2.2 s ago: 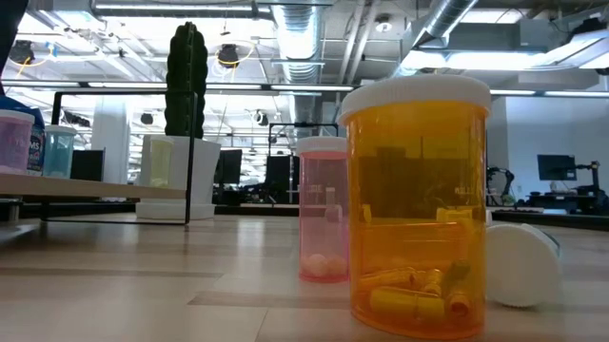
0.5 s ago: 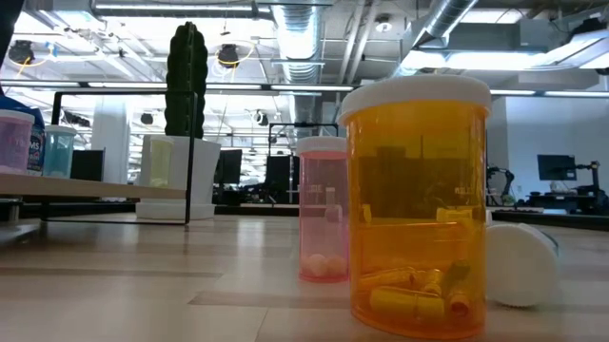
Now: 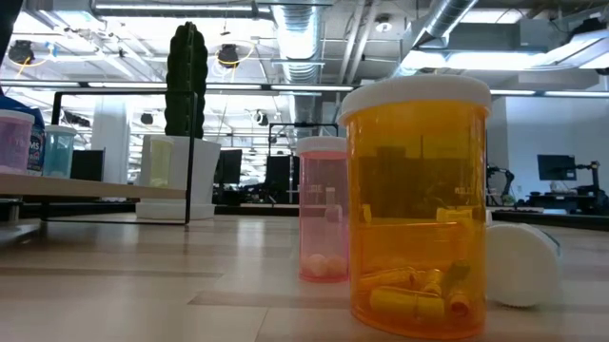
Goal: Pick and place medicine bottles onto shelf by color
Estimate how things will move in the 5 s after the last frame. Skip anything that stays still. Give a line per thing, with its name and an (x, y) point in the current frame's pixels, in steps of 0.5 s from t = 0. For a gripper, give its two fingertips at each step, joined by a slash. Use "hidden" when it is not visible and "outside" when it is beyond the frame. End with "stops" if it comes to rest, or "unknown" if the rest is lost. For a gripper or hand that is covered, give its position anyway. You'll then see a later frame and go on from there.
teal bottle with red pills: hidden hidden hidden hidden (294, 16) (164, 48) (133, 78) (128, 106) (124, 133) (121, 150) (123, 136)
robot's left gripper: outside outside outside outside (286, 30)/(283, 22) (164, 22)/(158, 13) (121, 96)/(119, 92) (117, 141)/(114, 139) (122, 142)/(119, 141) (120, 142)/(122, 141) (125, 127)/(128, 125)

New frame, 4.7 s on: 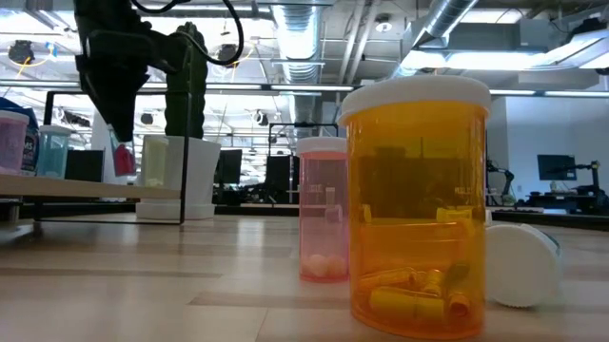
teal bottle with red pills: (121, 150) (125, 126) (108, 140) (107, 157) stops
robot's left gripper: (122, 142)/(124, 141) (124, 121)/(130, 118) (108, 133)/(116, 132) (107, 150)/(114, 151) (105, 150)/(115, 152) (108, 128)/(122, 129) (160, 63)/(176, 53) (206, 19)/(223, 4) (198, 14)/(211, 0) (182, 2)/outside outside
robot's right gripper: outside outside outside outside outside outside outside/(462, 14) (412, 77)/(418, 89) (351, 123)/(357, 128) (344, 167)/(352, 169) (345, 179)/(355, 182)

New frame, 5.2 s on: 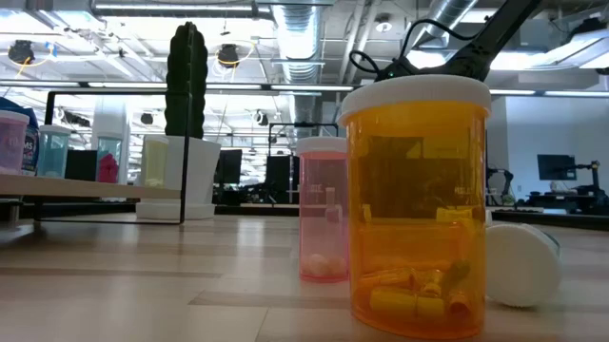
robot's left gripper: outside outside outside outside outside outside outside (184, 0)/outside outside outside outside
robot's right gripper: (346, 181)/(357, 185) (344, 185)/(352, 188) (335, 202)/(346, 201) (334, 196)/(346, 198) (328, 196)/(341, 197) (319, 199)/(330, 198) (325, 204)/(333, 201) (328, 203)/(332, 202) (343, 120)/(346, 121) (361, 4)/(363, 14) outside

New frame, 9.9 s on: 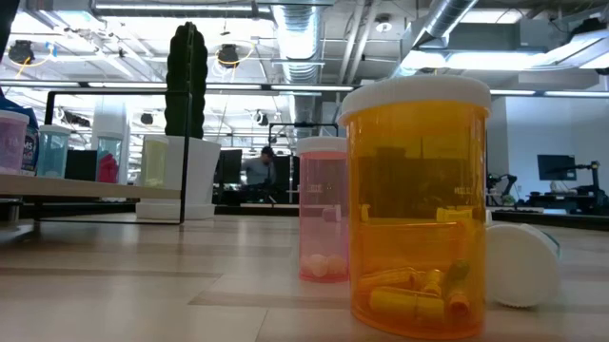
yellow bottle with pills: hidden hidden hidden hidden hidden hidden hidden (411, 2) hidden hidden (139, 25)
robot's left gripper: outside outside outside outside outside outside outside outside outside outside (124, 21)/(132, 14)
robot's right gripper: outside outside outside outside outside outside outside/(424, 1) outside outside outside/(467, 18) outside/(463, 23)

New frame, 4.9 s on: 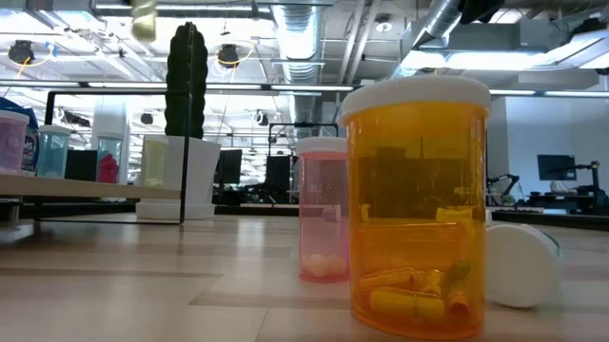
yellow bottle with pills: (144, 11) (119, 82) (120, 110) (114, 151) stops
robot's left gripper: (137, 5)/outside (111, 74)/(118, 67) (114, 102)/(118, 97) (107, 140)/(112, 138) (95, 151)/(102, 150) (87, 155)/(95, 154) (86, 138)/(107, 134) (153, 46)/(175, 28) outside (266, 12)/outside (268, 10)/outside
robot's right gripper: outside/(463, 24) outside/(463, 23) outside/(462, 23) outside/(462, 23) outside/(460, 26) outside/(461, 25) outside/(452, 21) (470, 14)/(456, 42) (514, 97)/(516, 116) outside outside

